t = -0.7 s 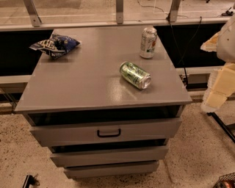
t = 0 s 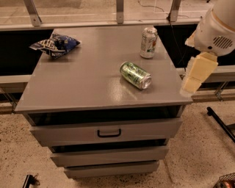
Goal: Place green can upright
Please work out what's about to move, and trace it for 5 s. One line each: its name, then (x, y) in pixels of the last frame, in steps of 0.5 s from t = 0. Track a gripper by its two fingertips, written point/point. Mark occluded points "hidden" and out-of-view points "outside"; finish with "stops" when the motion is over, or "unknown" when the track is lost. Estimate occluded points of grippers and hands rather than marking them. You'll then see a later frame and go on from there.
green can: (135, 75) (135, 75) (135, 75) (135, 75) (135, 75) (136, 75) (138, 72) (141, 64) (145, 63) (148, 62) (150, 59)
robot gripper: (185, 94)/(186, 44) (156, 83)/(165, 42) (127, 72)/(144, 41) (114, 75)/(141, 51) (114, 79)/(140, 60) (118, 81)/(137, 66) (121, 78)/(135, 63) (124, 72)/(135, 57) (127, 67)/(135, 53) (129, 64)/(135, 49) (133, 61)/(138, 45)

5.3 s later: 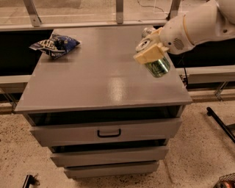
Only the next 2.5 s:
green can: (153, 58) (155, 58) (153, 58) (154, 58) (155, 60) (156, 61)
robot gripper: (136, 59)/(140, 43) (142, 55)/(147, 42) (144, 51)/(148, 42) (145, 52)/(149, 42) (147, 55)/(151, 44) (149, 58)/(152, 45)

